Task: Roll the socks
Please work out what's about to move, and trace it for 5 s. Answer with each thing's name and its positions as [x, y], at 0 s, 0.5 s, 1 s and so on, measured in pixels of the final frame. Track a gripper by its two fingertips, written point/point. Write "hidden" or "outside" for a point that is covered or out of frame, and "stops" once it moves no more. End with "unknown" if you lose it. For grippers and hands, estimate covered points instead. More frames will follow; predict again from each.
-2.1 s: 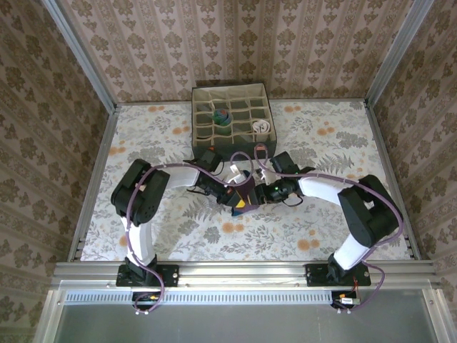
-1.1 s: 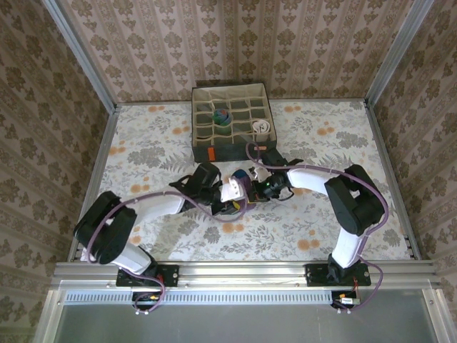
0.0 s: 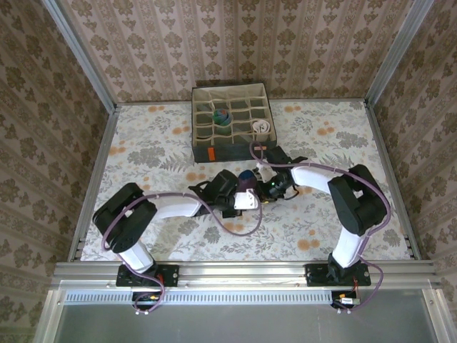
purple and blue socks: [248, 189] [248, 193] [245, 196] [243, 196] [240, 196] [240, 195] [246, 193] stops
robot's left gripper: [245, 204]/[245, 205] [246, 203]/[247, 205] [244, 204]/[244, 205] [238, 205]/[239, 208] [232, 202]/[233, 212] [238, 203]/[238, 215] [244, 204]/[245, 205] [244, 202]/[244, 203] [246, 201]/[247, 202] [242, 200]/[244, 205] [241, 203]/[242, 215]
robot's right gripper: [252, 203]/[256, 203] [256, 199]/[264, 200] [248, 200]/[257, 199] [246, 200]/[246, 200] [246, 201]/[246, 201] [246, 201]/[246, 201] [251, 201]/[252, 201] [255, 199]/[264, 199] [251, 201]/[260, 201] [252, 201]/[253, 201] [253, 201]/[254, 201]

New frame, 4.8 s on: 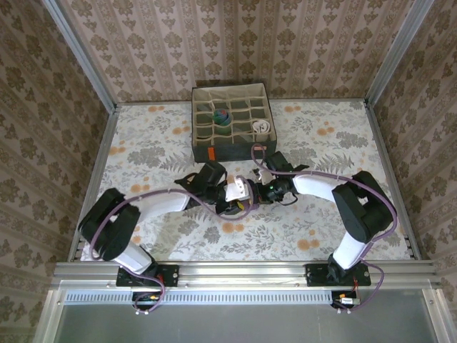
robot's left gripper: [241, 199]/[242, 208] [242, 203]/[242, 215] [243, 200]/[244, 207] [243, 205]/[243, 206] [243, 210]/[243, 210] [246, 209]/[246, 209] [239, 207]/[241, 214] [241, 202]/[243, 213] [246, 207]/[246, 208] stops
robot's right gripper: [253, 202]/[253, 202] [253, 201]/[253, 201] [252, 202]/[253, 202] [256, 199]/[264, 199] [256, 199]/[264, 198] [251, 204]/[257, 204] [254, 201]/[254, 201] [254, 201]/[254, 201] [254, 201]/[255, 201] [258, 199]/[264, 199] [254, 202]/[262, 202]

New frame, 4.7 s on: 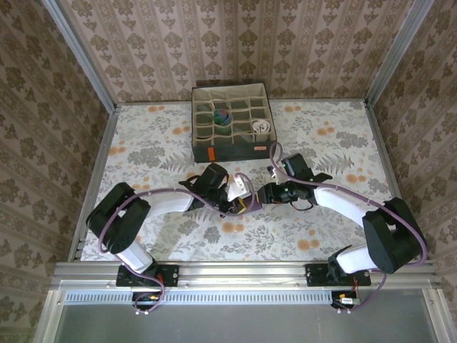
purple and blue socks: [249, 203] [248, 203] [247, 202] [246, 202] [247, 202] [247, 202] [246, 201] [243, 199] [241, 199] [239, 199] [236, 199]
robot's left gripper: [243, 206]/[243, 207] [245, 206]/[245, 207] [233, 201]/[237, 211] [236, 197]/[239, 212] [238, 201]/[240, 211] [240, 201]/[243, 212] [239, 202]/[239, 203] [236, 197]/[237, 197] [238, 198]/[238, 199] [237, 200]/[238, 201] [234, 199]/[235, 200]
robot's right gripper: [258, 198]/[265, 197] [252, 203]/[258, 203] [251, 203]/[252, 203] [250, 203]/[252, 203] [251, 203]/[252, 203] [251, 203]/[252, 203] [250, 201]/[257, 202] [255, 190]/[264, 185] [247, 209]/[252, 192] [247, 209]/[247, 192] [244, 200]/[244, 199]

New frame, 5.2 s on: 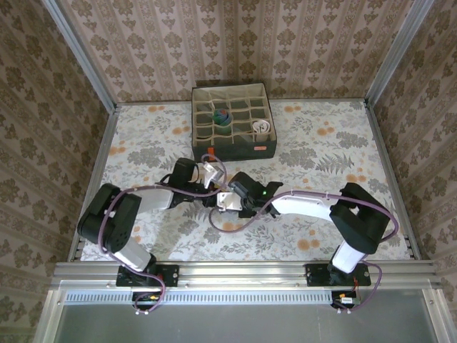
purple and blue socks: [233, 199] [242, 205] [239, 195] [235, 190] [234, 194] [232, 183] [224, 153] [226, 117] [238, 108] [243, 113] [243, 117]
robot's left gripper: [227, 194]/[230, 198] [218, 180]/[225, 192] [232, 185]/[236, 202] [235, 184]/[236, 200] [236, 193]/[234, 202] [233, 192]/[233, 195] [221, 162]/[222, 164] [220, 115]/[222, 118] [232, 107]/[234, 109] [243, 116]/[245, 118] [235, 116]/[237, 118]
robot's right gripper: [239, 204]/[239, 202] [248, 207]/[249, 205] [244, 188]/[246, 186] [238, 195]/[239, 193] [236, 200]/[236, 198] [236, 200]/[236, 193] [256, 158]/[268, 151] [269, 136]/[284, 136] [269, 139]/[282, 139] stops

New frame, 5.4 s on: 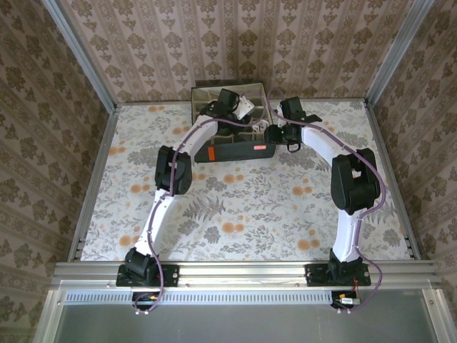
purple and blue socks: [241, 119] [241, 119] [241, 118] [241, 118] [241, 118] [240, 117] [239, 116] [236, 113] stops
robot's left gripper: [240, 122]/[242, 124] [235, 118]/[243, 128] [234, 107]/[245, 118] [229, 92]/[241, 103] [228, 104]/[232, 107] [242, 114]/[242, 114] [243, 120]/[243, 120] [232, 113]/[232, 113] [228, 111]/[231, 113] [199, 108]/[207, 112] [155, 149]/[177, 155]
robot's right gripper: [268, 139]/[279, 139] [267, 138]/[278, 139] [267, 138]/[278, 139] [268, 135]/[279, 135] [275, 131]/[287, 131] [271, 142]/[283, 143] [269, 141]/[279, 143] [271, 143]/[281, 145] [272, 139]/[283, 140] [286, 143]/[303, 143] [307, 166]/[333, 167]

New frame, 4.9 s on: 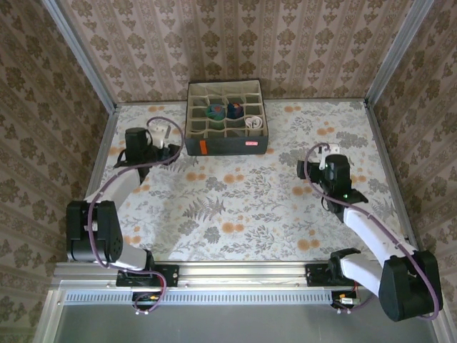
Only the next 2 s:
robot's left gripper: [164, 143]/[177, 147] [148, 168]/[172, 173] [152, 162]/[176, 168] [147, 156]/[171, 160] [145, 160]/[169, 164]

